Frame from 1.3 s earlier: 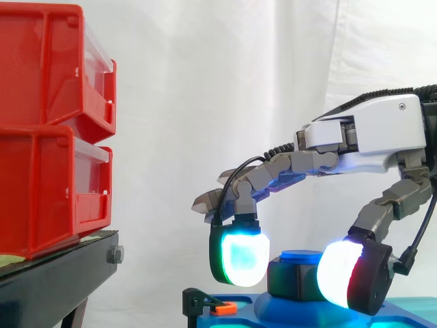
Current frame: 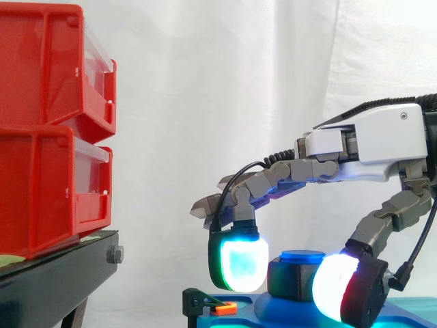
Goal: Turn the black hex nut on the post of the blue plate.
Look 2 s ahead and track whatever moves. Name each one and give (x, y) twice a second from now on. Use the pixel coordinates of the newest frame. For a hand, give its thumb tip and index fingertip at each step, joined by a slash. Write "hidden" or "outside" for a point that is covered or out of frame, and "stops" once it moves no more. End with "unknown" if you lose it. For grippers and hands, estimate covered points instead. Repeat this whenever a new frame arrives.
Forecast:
robot hand with glowing fingertips: (333, 313)/(244, 288) (333, 306)/(240, 286) (330, 194)/(234, 218) (407, 114)/(302, 161) (433, 93)/(357, 137)

